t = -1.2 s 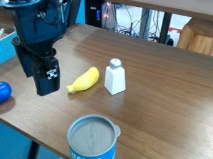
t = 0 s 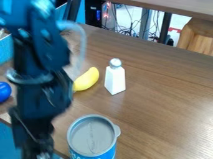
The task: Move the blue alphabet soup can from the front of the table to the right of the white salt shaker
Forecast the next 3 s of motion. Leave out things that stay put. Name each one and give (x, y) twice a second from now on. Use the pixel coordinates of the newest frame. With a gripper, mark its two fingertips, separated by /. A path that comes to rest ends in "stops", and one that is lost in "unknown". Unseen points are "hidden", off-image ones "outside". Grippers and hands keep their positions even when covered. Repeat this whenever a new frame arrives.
blue alphabet soup can: (93, 148) (117, 134) (142, 120) (159, 106) (166, 97) stops
black robot gripper: outside outside (142, 133)/(124, 114) (150, 126)/(132, 108) (147, 113)/(128, 96) (117, 98)/(98, 79) (95, 90)/(77, 73)

